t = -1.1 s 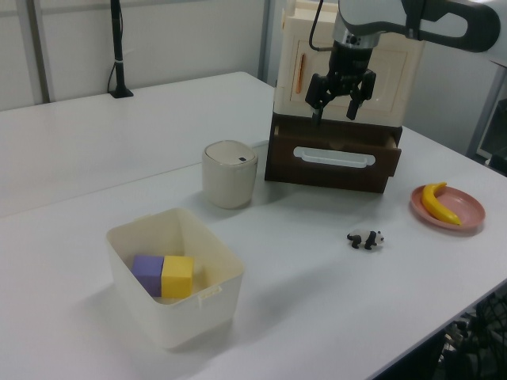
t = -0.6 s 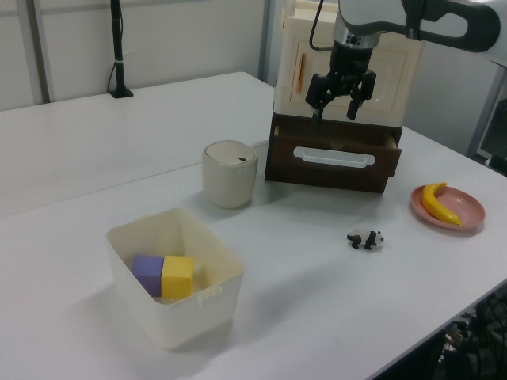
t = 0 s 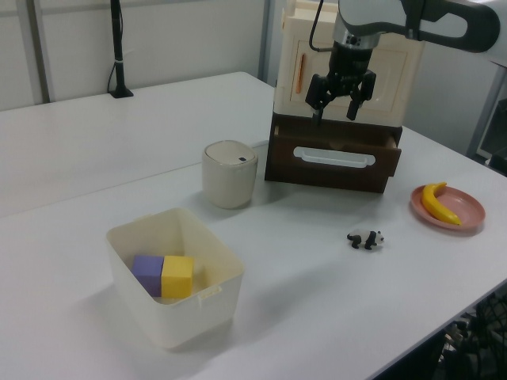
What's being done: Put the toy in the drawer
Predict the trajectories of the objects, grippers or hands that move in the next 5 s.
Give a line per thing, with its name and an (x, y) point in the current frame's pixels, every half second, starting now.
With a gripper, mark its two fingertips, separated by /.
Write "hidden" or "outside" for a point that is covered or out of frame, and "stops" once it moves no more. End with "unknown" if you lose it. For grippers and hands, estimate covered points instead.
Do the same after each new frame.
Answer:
black and white toy panda: (365, 239) (365, 239) (365, 239) (365, 239) (365, 239) (365, 239) (365, 239) (365, 239) (365, 239) (365, 237) (354, 225)
gripper: (349, 118)/(317, 123) (349, 122)/(322, 131) (351, 143)/(329, 155) (366, 164)/(354, 181) (381, 177)/(381, 198) (380, 188)/(382, 209) (372, 201)/(375, 222) (369, 216)/(372, 236) (362, 223)/(365, 242) (361, 230)/(363, 238) (356, 220)/(357, 229)

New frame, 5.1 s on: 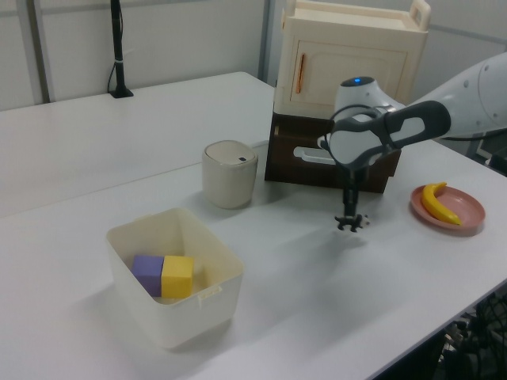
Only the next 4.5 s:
black and white toy panda: (352, 222) (318, 184) (306, 149) (325, 136) (344, 131) (348, 132) (344, 141) (337, 151) stops
gripper: (350, 214)/(350, 223) (314, 177)/(310, 185) (302, 139)/(296, 146) (326, 126)/(319, 131) (346, 123)/(338, 128) (351, 124)/(343, 129) (357, 119)/(340, 129) (344, 112)/(323, 118) (331, 119)/(300, 120) (330, 130)/(298, 137)

